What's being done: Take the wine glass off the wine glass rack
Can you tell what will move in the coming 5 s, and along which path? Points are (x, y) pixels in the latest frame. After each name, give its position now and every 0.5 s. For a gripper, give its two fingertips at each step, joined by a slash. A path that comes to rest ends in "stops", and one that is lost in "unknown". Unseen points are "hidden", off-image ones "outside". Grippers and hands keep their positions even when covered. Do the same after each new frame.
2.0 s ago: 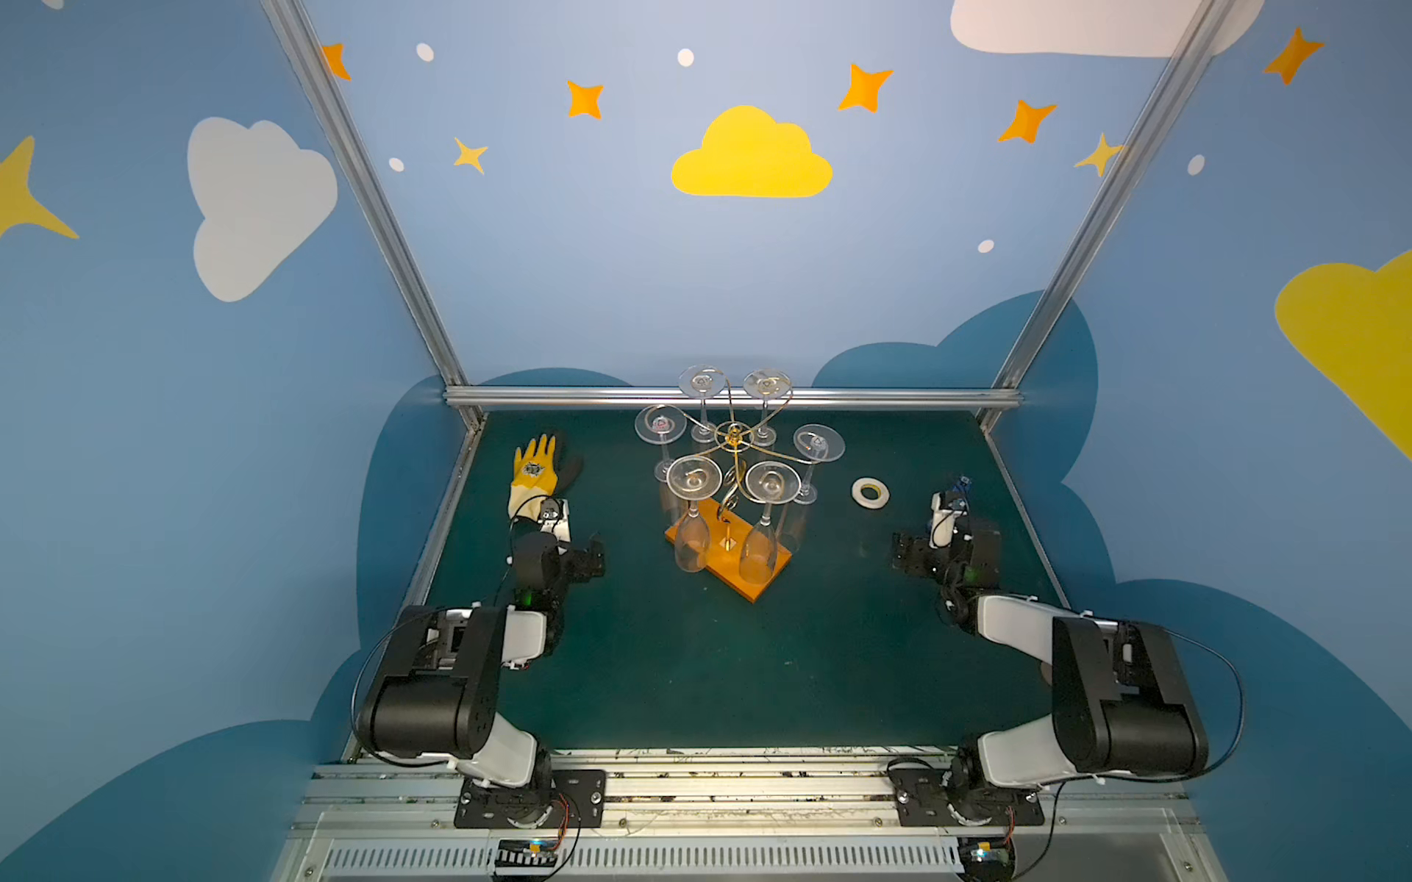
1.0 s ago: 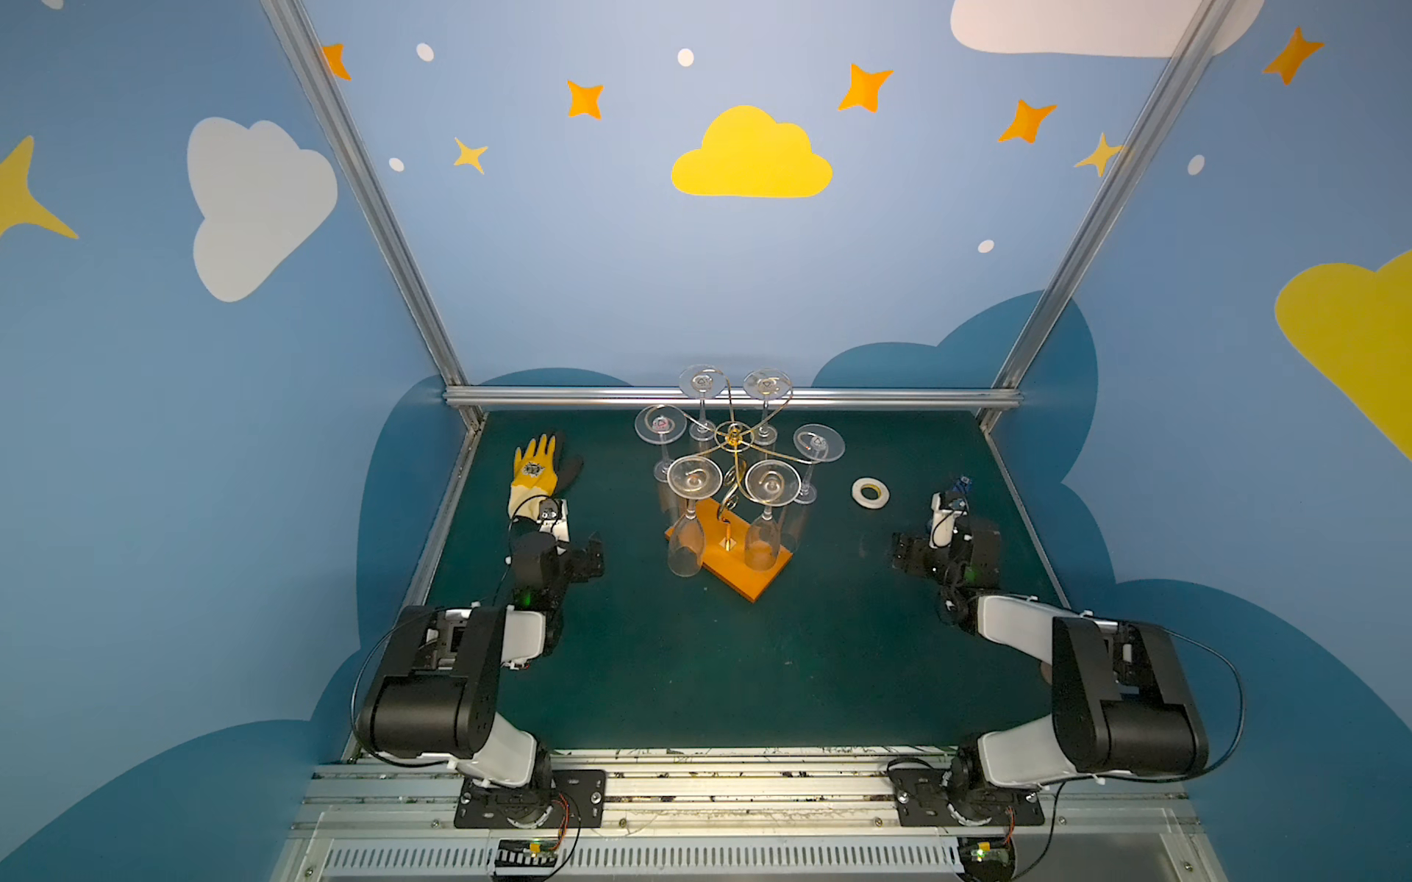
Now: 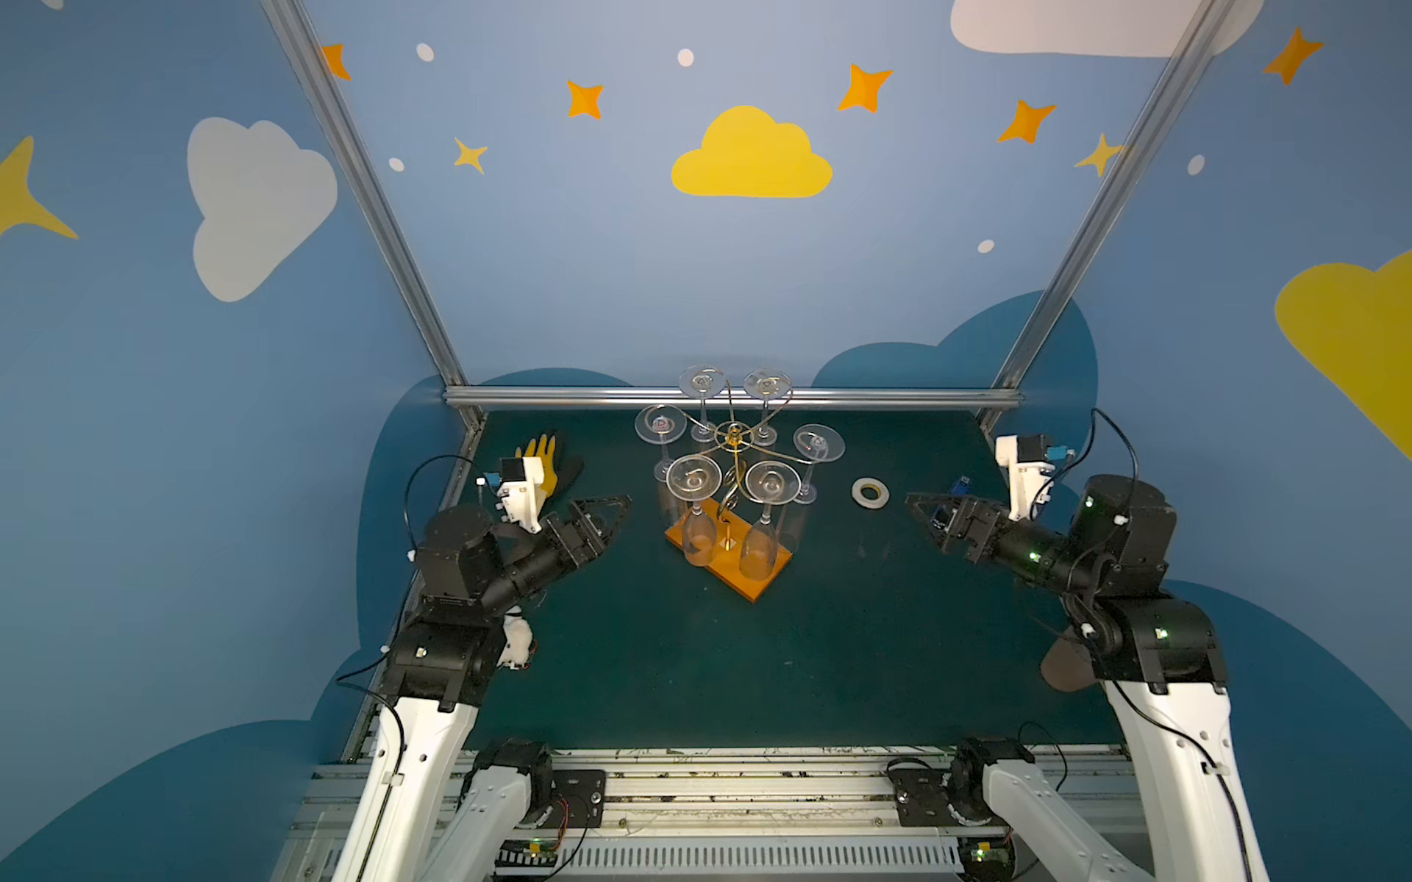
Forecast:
left gripper: (631, 509)/(627, 494) (680, 508)/(675, 494) (701, 500)/(697, 488) (694, 492)/(692, 481) (692, 492)/(690, 482) (691, 492)/(689, 484) (691, 492)/(688, 485) (689, 490)/(687, 484) (687, 488)/(685, 482) stops
right gripper: (905, 507)/(909, 492) (897, 522)/(903, 509) (894, 531)/(900, 520) (896, 536)/(901, 525) stops

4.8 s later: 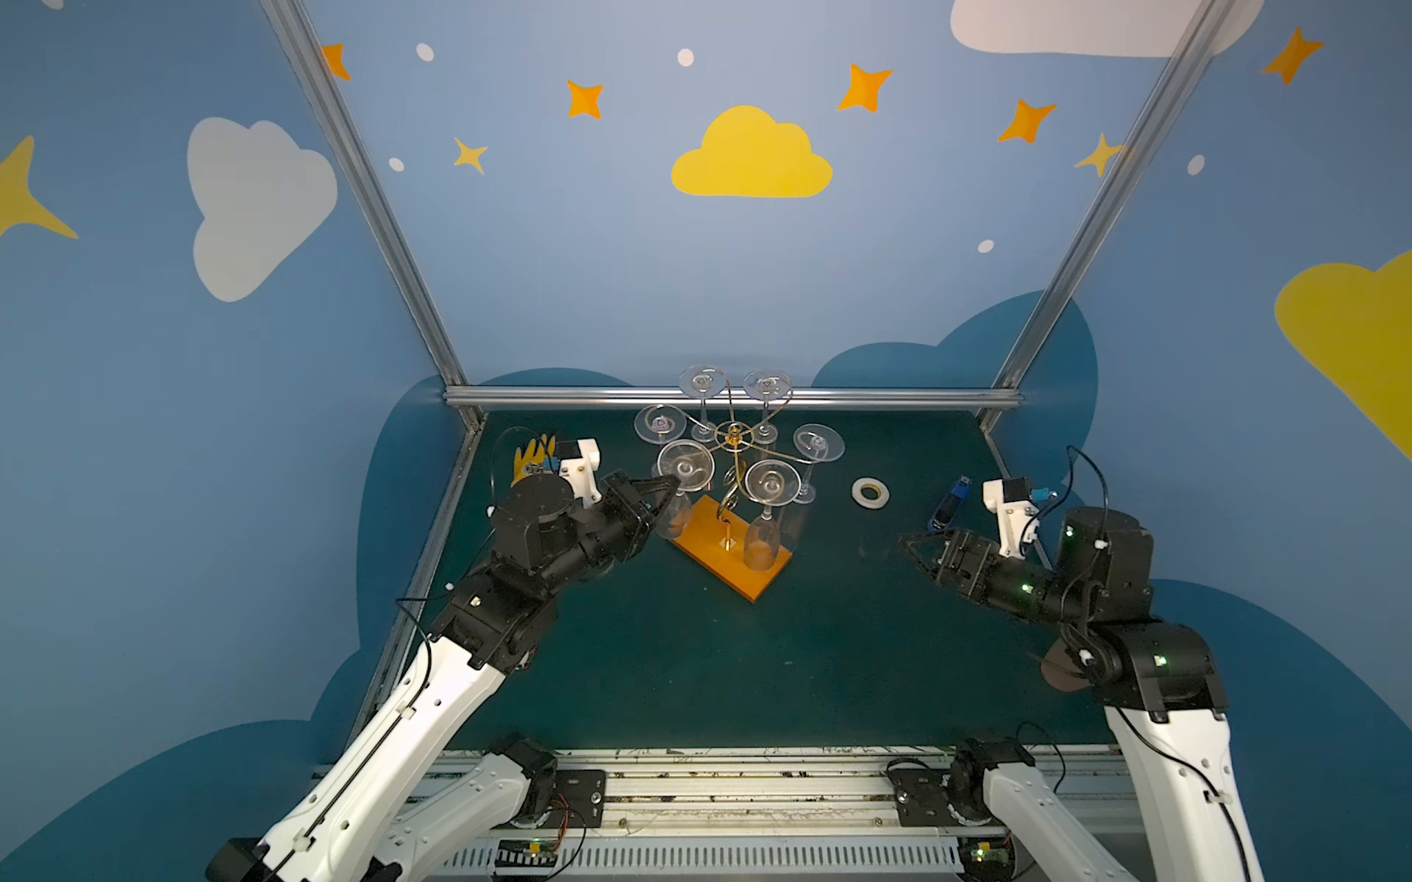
clear champagne flute: (677, 494) (685, 491) (703, 490) (719, 499) (695, 536) (660, 551) (598, 530) (602, 462) (636, 399) (719, 395) (801, 392)
left gripper: (677, 483)/(675, 476) (685, 478)/(683, 472) (702, 477)/(699, 471) (716, 487)/(713, 481) (698, 531)/(696, 525) (664, 557)/(662, 551) (611, 548)/(605, 545) (621, 513)/(616, 509) (655, 482)/(651, 479) (721, 492)/(721, 493) (788, 501)/(790, 507)
right gripper: (902, 542)/(907, 534) (902, 544)/(907, 535) (904, 547)/(909, 538) (906, 549)/(911, 540) (904, 551)/(908, 542) (902, 555)/(907, 544) (902, 556)/(907, 545) (901, 529)/(906, 517) (892, 500)/(896, 487) (851, 487)/(854, 474) (810, 474)/(812, 461)

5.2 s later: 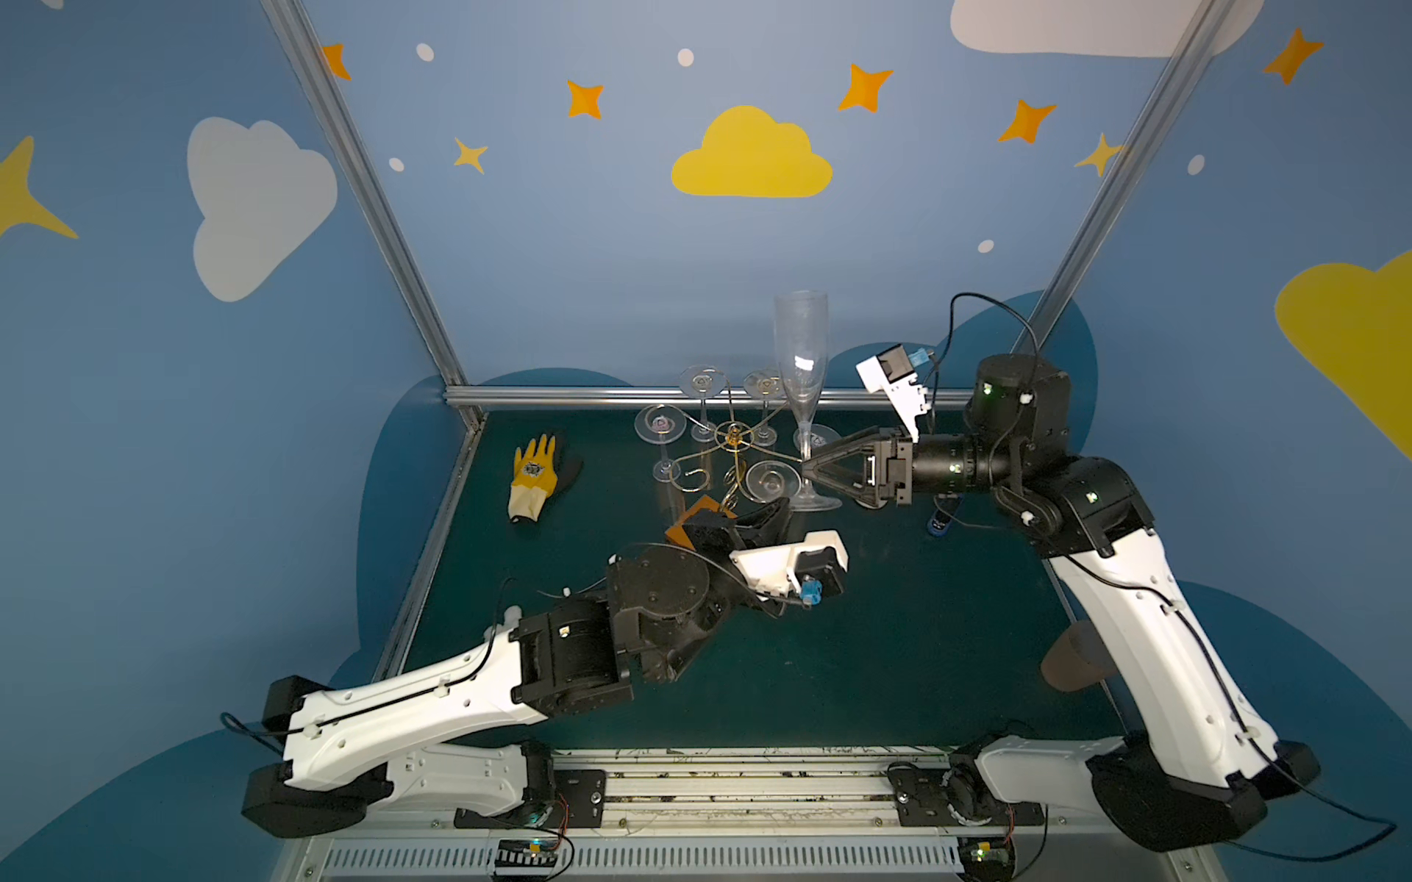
clear champagne flute: (805, 390) (814, 395) (814, 395) (803, 452) (774, 525) (766, 531) (745, 545) (652, 565) (610, 542) (590, 497) (610, 464)
left gripper: (792, 501)/(794, 507) (797, 503)/(801, 512) (757, 474)/(790, 525) (753, 481)/(792, 513) (801, 523)/(797, 505) (801, 512)/(790, 498) (783, 529)/(774, 514) (687, 549)/(673, 538) (638, 520)/(604, 512) (612, 469)/(574, 466) (624, 439)/(594, 437)
right gripper: (801, 472)/(803, 461) (792, 470)/(794, 461) (794, 467)/(797, 459) (788, 518)/(791, 507) (766, 587)/(770, 576) (757, 591)/(761, 580) (750, 609)/(757, 595) (811, 594)/(834, 547) (846, 593)/(881, 552) (855, 561)/(903, 534) (881, 541)/(930, 522)

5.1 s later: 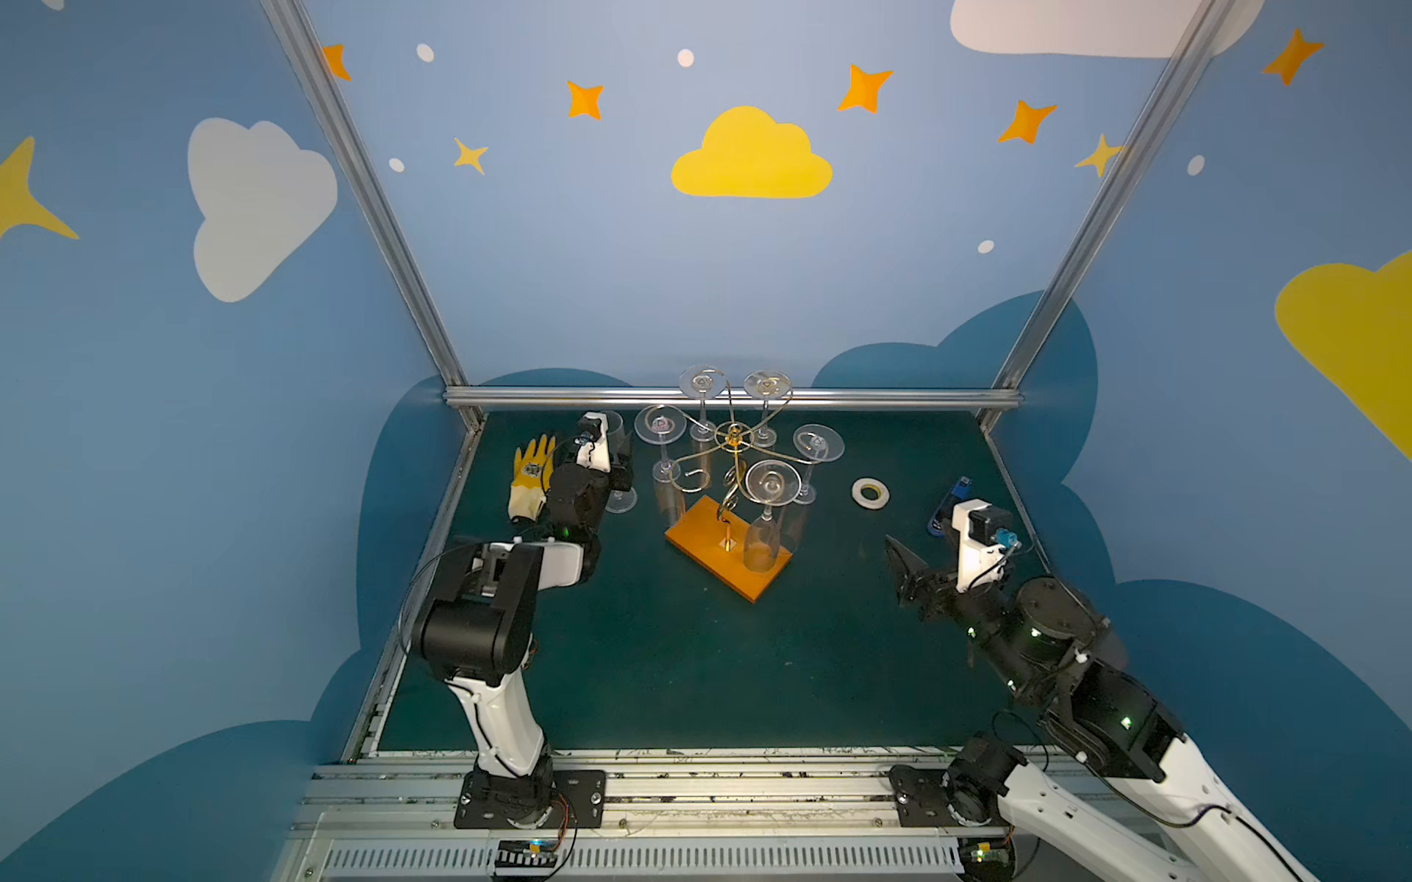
left gripper: (629, 434)/(600, 432) (635, 439)/(607, 437) (644, 453)/(601, 432) (648, 458)/(594, 430) (644, 455)/(589, 416) (617, 461)/(596, 415) (591, 527)/(587, 487) (618, 558)/(616, 535) (635, 578)/(631, 563) (644, 591)/(640, 578) (644, 591)/(640, 578)
right gripper: (887, 538)/(935, 520) (880, 540)/(931, 520) (876, 540)/(929, 520) (880, 540)/(931, 520) (886, 546)/(935, 522) (894, 543)/(943, 521) (845, 509)/(871, 487) (798, 499)/(814, 485) (789, 488)/(796, 479) (785, 483)/(792, 472) (784, 478)/(790, 469)

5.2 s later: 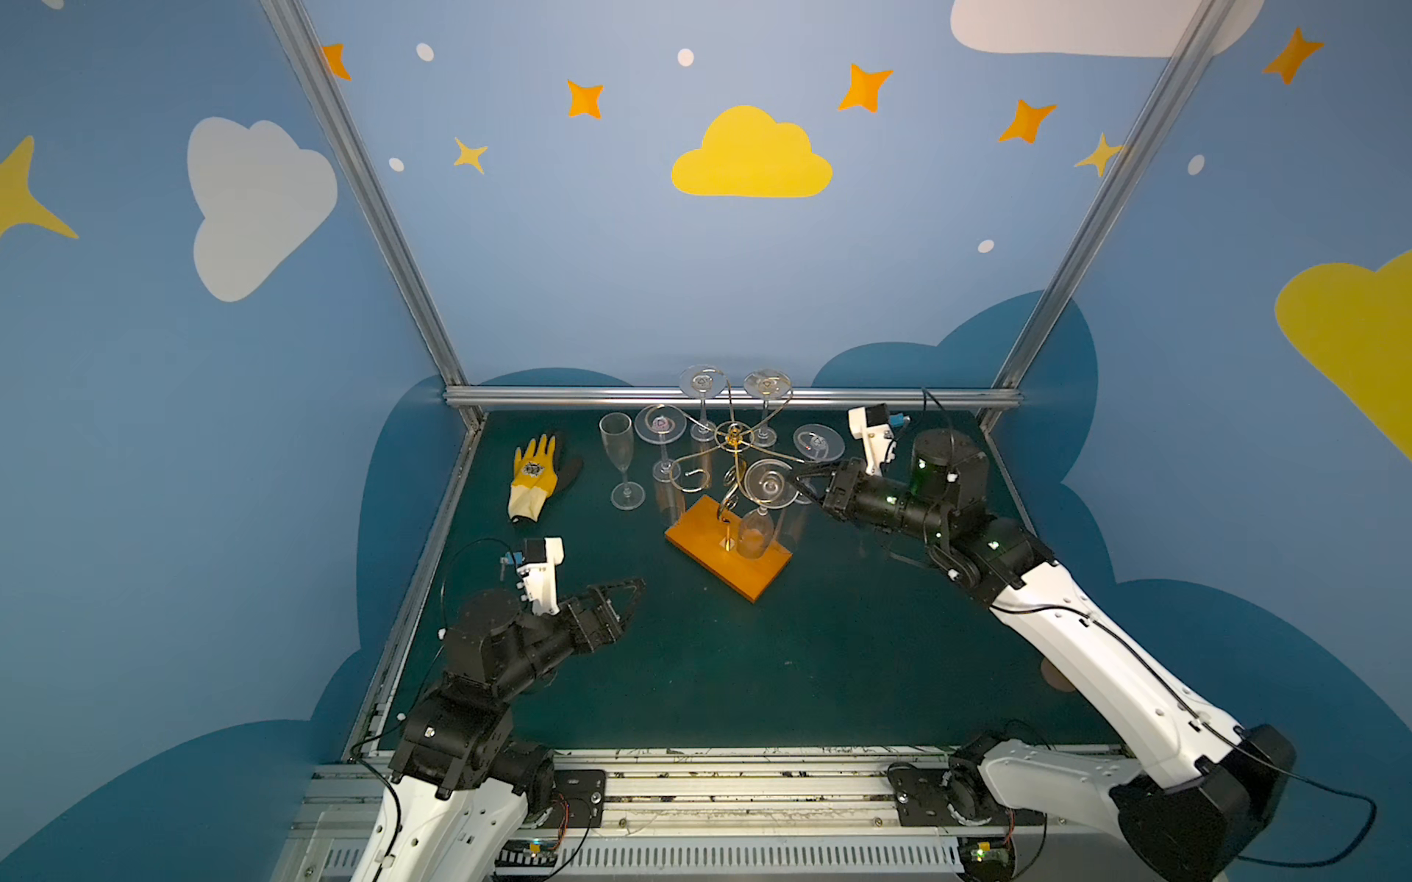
clear champagne flute: (761, 509) (766, 508) (769, 514) (763, 514) (757, 514) (749, 503) (755, 490) (780, 489) (828, 515) (868, 505) (866, 465)
left gripper: (644, 591)/(640, 578) (640, 589)/(635, 576) (640, 591)/(635, 578) (640, 591)/(635, 578) (640, 591)/(635, 578) (637, 592)/(634, 581) (634, 594)/(631, 582) (633, 595)/(629, 582) (631, 591)/(627, 579) (629, 578)/(627, 566) (645, 554)/(643, 542)
right gripper: (783, 476)/(790, 467) (784, 474)/(791, 467) (790, 472)/(794, 465) (787, 469)/(791, 463) (783, 468)/(788, 461) (777, 454)/(782, 448) (785, 442)/(789, 435) (812, 447)/(816, 440) (853, 479)/(857, 473) (885, 487)/(890, 482) (875, 492)/(880, 486)

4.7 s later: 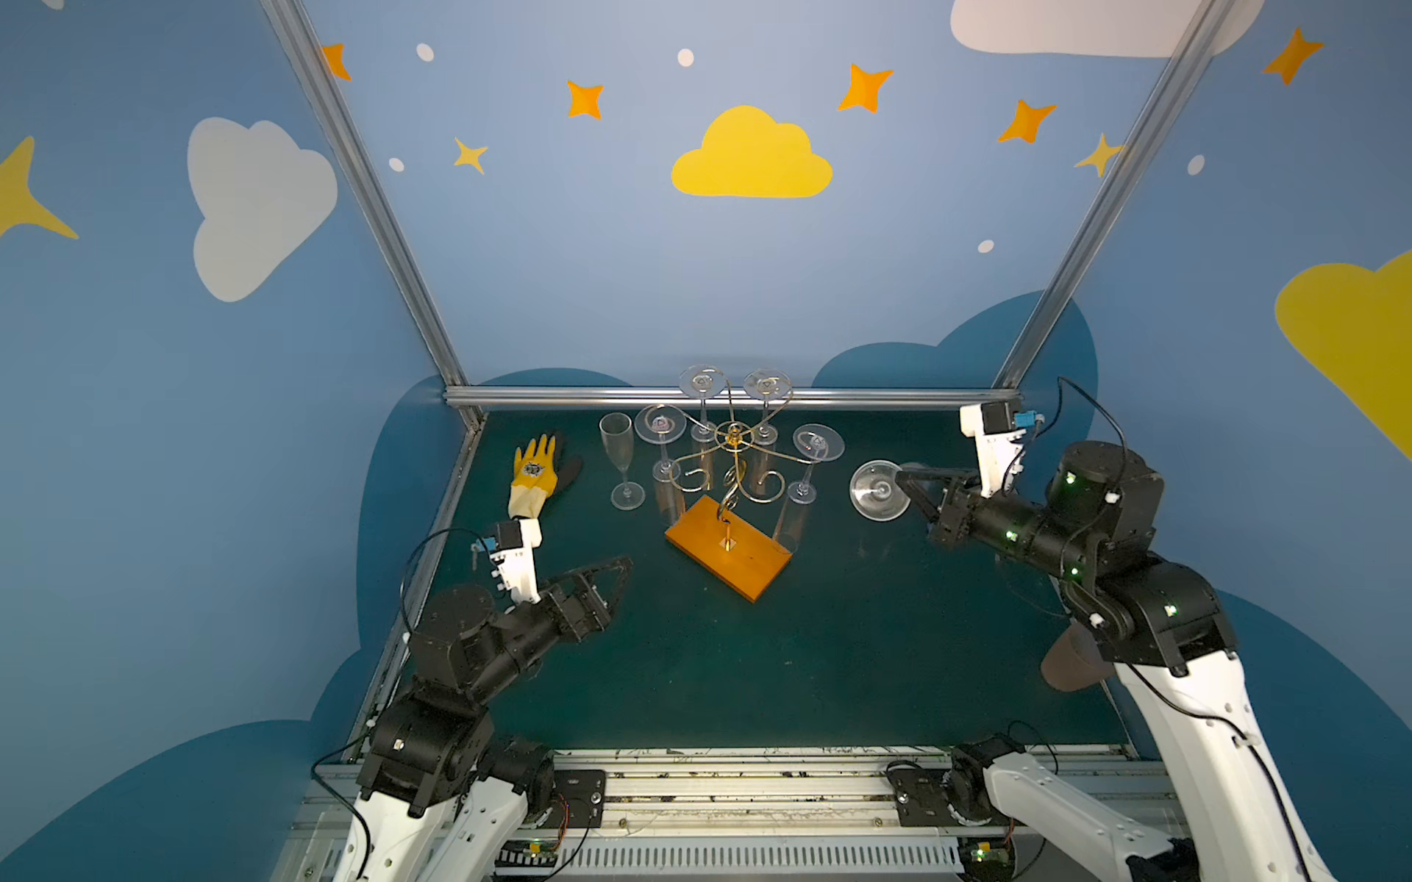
clear champagne flute: (878, 490) (857, 448) (774, 448) (748, 448) (737, 470) (728, 478) (722, 486) (716, 494) (714, 502) (740, 512) (765, 519)
left gripper: (629, 571)/(627, 558) (656, 542)/(654, 531) (713, 556)/(710, 545) (761, 562)/(757, 549) (759, 558)/(755, 547) (755, 553)/(751, 543) (748, 554)/(744, 546) (739, 559)/(735, 550) (728, 560)/(723, 552) (743, 563)/(737, 554) (758, 568)/(752, 559)
right gripper: (894, 481)/(900, 476) (863, 499)/(867, 493) (790, 545)/(792, 551) (759, 556)/(761, 562) (755, 573)/(755, 582) (748, 582)/(748, 593) (755, 576)/(747, 603) (769, 565)/(749, 614) (844, 462)/(792, 529) (802, 458)/(762, 501) (763, 486)/(739, 501)

